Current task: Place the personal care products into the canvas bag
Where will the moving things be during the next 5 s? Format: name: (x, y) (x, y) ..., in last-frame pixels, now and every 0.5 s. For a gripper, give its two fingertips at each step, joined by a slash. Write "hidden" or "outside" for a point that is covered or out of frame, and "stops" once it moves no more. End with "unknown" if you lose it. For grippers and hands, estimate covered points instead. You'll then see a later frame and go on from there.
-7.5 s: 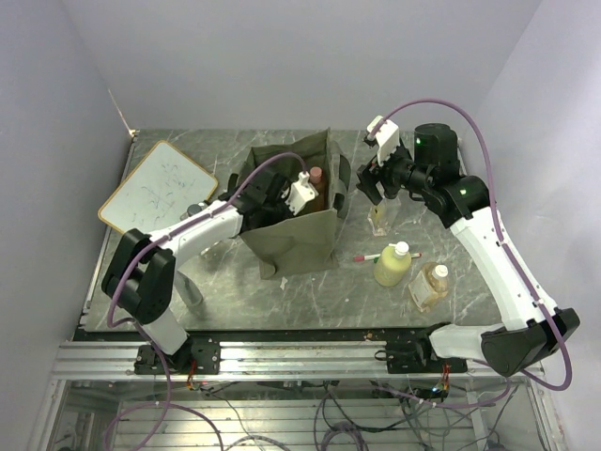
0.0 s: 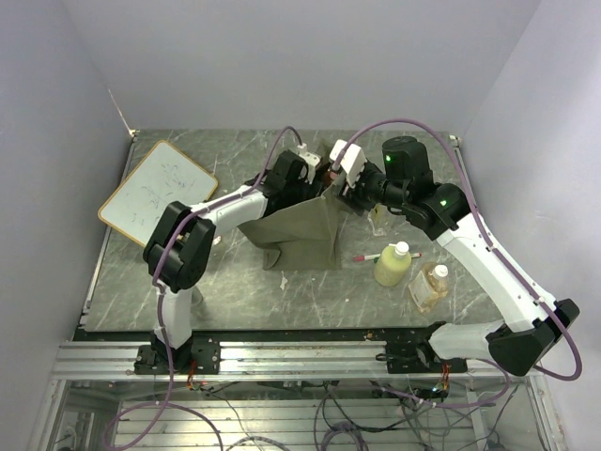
olive canvas bag: (294, 209) (294, 212) (295, 215) (295, 219) (296, 222) (296, 225) (297, 229) (298, 228) (301, 223) (303, 219) (306, 215)
brown bottle with pink cap: (327, 184) (325, 188) (323, 191) (322, 195) (320, 199) (318, 202) (316, 206) (316, 205) (318, 200) (320, 195) (322, 190)
left gripper: (310, 200)/(319, 191) (307, 205)/(316, 195) (305, 210)/(314, 199) (302, 215)/(311, 203) (300, 219)/(308, 208) (298, 224)/(305, 212) (295, 229)/(303, 216) (297, 229)/(304, 216) (301, 225)/(309, 213) (306, 222)/(314, 210) (311, 218)/(319, 207)
right gripper: (336, 195)/(343, 202) (334, 207)/(341, 213) (332, 220)/(340, 225) (330, 232)/(338, 236) (328, 244)/(336, 247) (326, 256)/(335, 259) (324, 268)/(333, 270) (325, 268)/(334, 271) (328, 259)/(337, 262) (331, 250)/(340, 253) (334, 241)/(343, 244)

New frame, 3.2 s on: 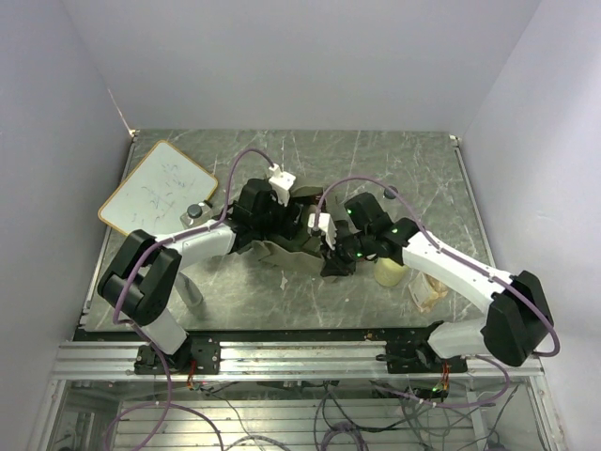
olive canvas bag: (297, 230) (299, 226) (302, 221) (305, 217) (307, 213) (310, 208) (313, 204) (315, 200) (317, 198) stops
brown bottle with pink cap: (316, 208) (317, 203) (319, 198) (321, 193) (322, 188) (324, 183) (326, 178) (328, 173) (330, 170) stops
left gripper: (294, 231)/(301, 218) (299, 227)/(306, 215) (303, 224)/(311, 212) (308, 220)/(316, 208) (313, 216)/(321, 205) (318, 213)/(326, 202) (322, 209)/(331, 199) (327, 205)/(336, 196) (329, 199)/(338, 190) stops
right gripper: (323, 273)/(332, 275) (326, 264)/(335, 267) (329, 255)/(338, 258) (333, 246)/(341, 249) (336, 237)/(344, 241) (339, 227)/(347, 232) (342, 218)/(350, 223) (345, 209)/(353, 214) stops

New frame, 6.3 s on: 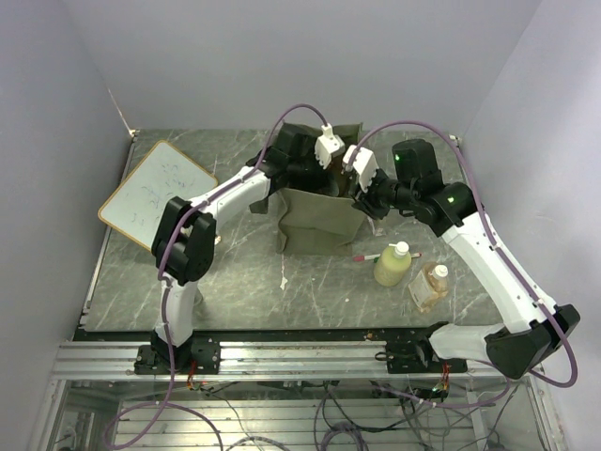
olive canvas bag: (319, 194) (319, 195) (318, 199) (318, 199) (320, 197) (321, 195) (324, 195) (329, 202) (334, 215) stops
brown bottle with pink cap: (337, 173) (336, 174) (334, 176) (332, 175) (332, 171) (332, 169) (332, 169) (332, 179) (332, 196) (334, 205) (336, 209)
left gripper: (325, 189)/(335, 178) (323, 189)/(333, 178) (321, 193)/(330, 181) (318, 190)/(328, 178) (316, 182)/(326, 170) (312, 184)/(323, 174) (300, 209)/(313, 202) (298, 235)/(311, 230) (303, 256)/(313, 252) (296, 261)/(305, 258) (289, 263)/(298, 260)
right gripper: (353, 204)/(360, 210) (349, 216)/(356, 222) (345, 236)/(353, 241) (343, 242)/(351, 247) (343, 235)/(351, 240) (341, 218)/(350, 224) (340, 192)/(350, 200) (345, 186)/(354, 195) (350, 200)/(359, 208) (339, 210)/(350, 216) (327, 216)/(340, 219)

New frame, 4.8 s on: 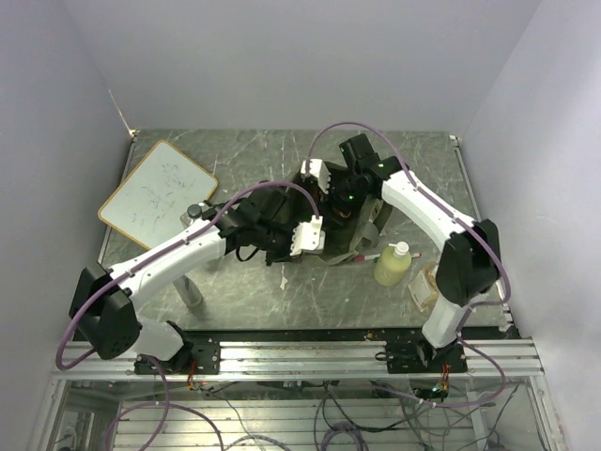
olive canvas bag: (332, 216) (331, 216) (331, 216) (326, 217) (323, 217) (322, 218) (321, 220) stops
right gripper: (329, 216)/(342, 219) (324, 217)/(337, 220) (319, 218)/(332, 222) (316, 219)/(329, 222) (314, 219)/(327, 223) (311, 222)/(325, 225) (309, 225)/(322, 228) (306, 220)/(319, 223) (303, 215)/(317, 218) (311, 225)/(325, 228) (319, 237)/(334, 239)

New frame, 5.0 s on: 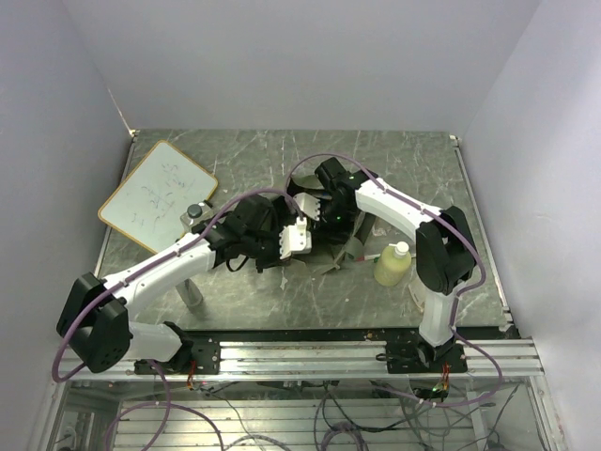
right gripper: (320, 238)/(334, 240) (317, 235)/(332, 237) (314, 233)/(329, 235) (314, 233)/(329, 234) (314, 232)/(329, 234) (314, 233)/(329, 235) (312, 232)/(326, 234) (309, 225)/(323, 228) (317, 223)/(332, 227) (324, 223)/(339, 227) (324, 224)/(339, 226)

